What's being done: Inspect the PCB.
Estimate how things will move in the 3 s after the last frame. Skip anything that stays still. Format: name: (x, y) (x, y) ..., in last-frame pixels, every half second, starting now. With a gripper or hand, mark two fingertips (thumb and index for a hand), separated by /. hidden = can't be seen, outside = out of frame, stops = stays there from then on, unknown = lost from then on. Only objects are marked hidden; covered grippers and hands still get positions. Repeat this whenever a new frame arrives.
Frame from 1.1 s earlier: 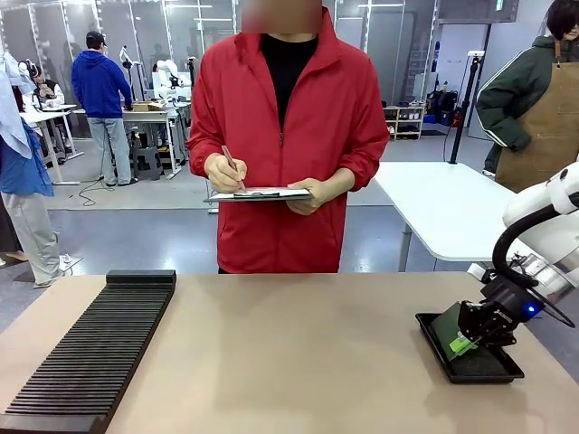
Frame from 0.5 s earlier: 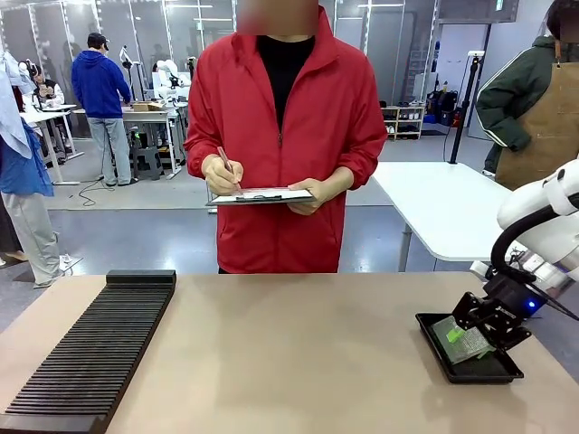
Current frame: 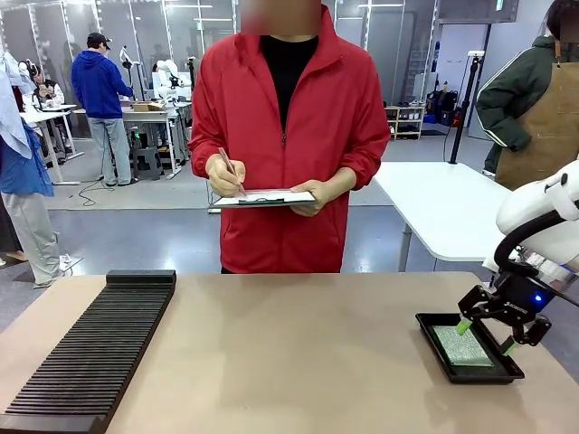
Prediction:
clipboard with white paper: (264, 198) (281, 200) (296, 202) (299, 200) (291, 197) (278, 196) (278, 190)
red pen: (233, 172) (243, 175) (220, 192) (206, 202) (202, 190) (203, 166) (244, 166)
hand on the left: (241, 180)/(238, 187) (252, 183)/(248, 190) (234, 192)/(229, 200) (222, 199)/(217, 206) (216, 187)/(215, 194) (214, 165)/(218, 172) (255, 167)/(250, 175)
hand on the right: (291, 189)/(291, 206) (305, 189)/(304, 207) (316, 189)/(317, 208) (315, 186)/(318, 204) (309, 185)/(310, 203) (301, 187)/(299, 207) (305, 183)/(299, 194)
robot's right gripper: (499, 352)/(460, 332) (501, 351)/(460, 331) (501, 351)/(460, 331) (501, 351)/(460, 331) (512, 335)/(470, 312) (574, 300)/(544, 253) outside

